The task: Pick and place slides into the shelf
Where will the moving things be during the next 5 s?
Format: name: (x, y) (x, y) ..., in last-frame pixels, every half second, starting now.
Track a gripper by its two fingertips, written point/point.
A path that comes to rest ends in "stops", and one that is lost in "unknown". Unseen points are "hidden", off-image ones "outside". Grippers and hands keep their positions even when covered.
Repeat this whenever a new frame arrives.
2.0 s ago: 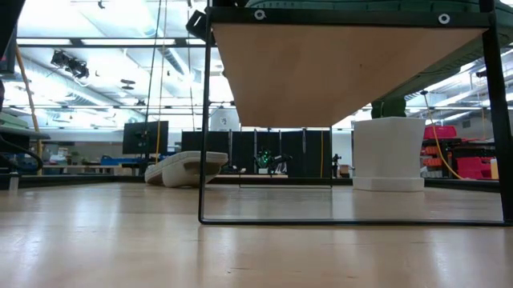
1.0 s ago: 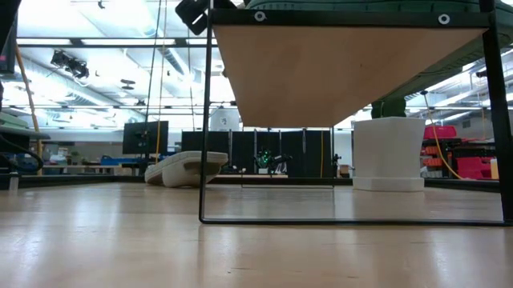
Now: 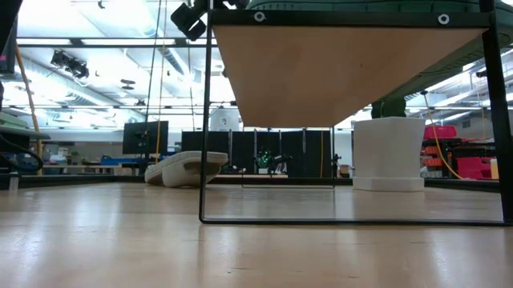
robot's left gripper: (235, 25)/(240, 20) (233, 49)/(238, 43) (224, 65)/(231, 58) (214, 85)/(228, 74) (215, 82)/(230, 69) (214, 81)/(234, 63) (213, 80)/(238, 54) (215, 72)/(240, 44) (213, 69)/(239, 42) (209, 46)/(232, 14) outside

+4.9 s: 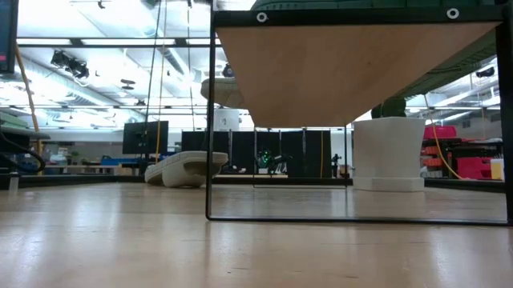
robot's left gripper: (230, 13)/outside (240, 32)/(268, 0) (248, 55)/(280, 25) (255, 54)/(285, 23) (253, 60)/(284, 28) (254, 62)/(284, 31) (257, 59)/(286, 30) (281, 20)/outside (282, 36)/(296, 15) (304, 60)/(315, 48) (315, 75)/(322, 65)

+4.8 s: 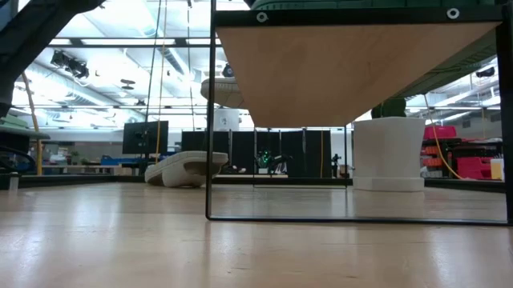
robot's left gripper: (311, 69)/(320, 60) (312, 83)/(320, 72) (313, 88)/(322, 76) (317, 93)/(326, 80) (319, 93)/(327, 82) (315, 98)/(324, 88) (319, 103)/(329, 88) (322, 99)/(331, 83) (322, 99)/(332, 82) (326, 84)/(336, 66) (272, 89)/(282, 81)

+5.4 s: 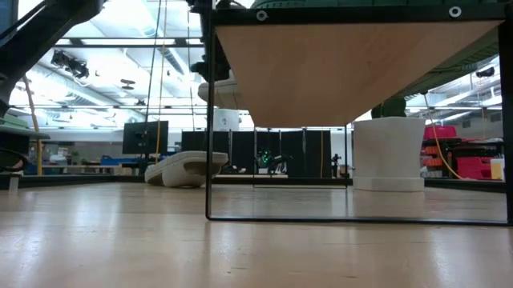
robot's left gripper: (218, 97)/(227, 95) (205, 101)/(214, 100) (189, 89)/(196, 90) (175, 96)/(182, 93) (140, 132)/(145, 131) (160, 134)/(164, 131) (159, 133)/(160, 133) (152, 140)/(159, 137) (132, 162)/(151, 156) (155, 152)/(174, 145) (157, 144)/(167, 136)

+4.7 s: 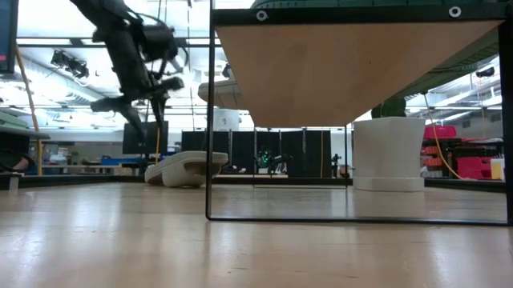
beige slide sandal: (187, 169) (187, 169) (187, 169) (189, 168) (190, 169) (192, 168) (196, 166) (200, 164) (194, 124) (188, 84) (185, 48)
robot's left gripper: (147, 137)/(163, 132) (149, 148)/(157, 140) (138, 165)/(154, 152) (148, 178)/(163, 163) (155, 176)/(168, 160) (160, 169)/(173, 154) (168, 173)/(179, 157) (182, 169)/(188, 161) (185, 148)/(188, 142) (181, 91)/(183, 85) (187, 28)/(192, 25)

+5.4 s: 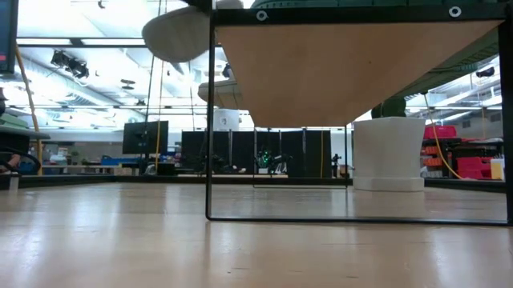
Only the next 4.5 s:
beige slide sandal: (195, 31) (237, 37) (253, 46) (257, 44) (260, 43) stops
robot's left gripper: (210, 13)/(215, 14) (255, 8)/(257, 11) (263, 13)/(265, 15) (267, 8)/(268, 12) (268, 5)/(269, 9) (266, 11)/(267, 15) stops
robot's right gripper: outside outside outside outside outside outside outside (305, 3)/outside (304, 3)/(302, 2) (306, 5)/(304, 3)

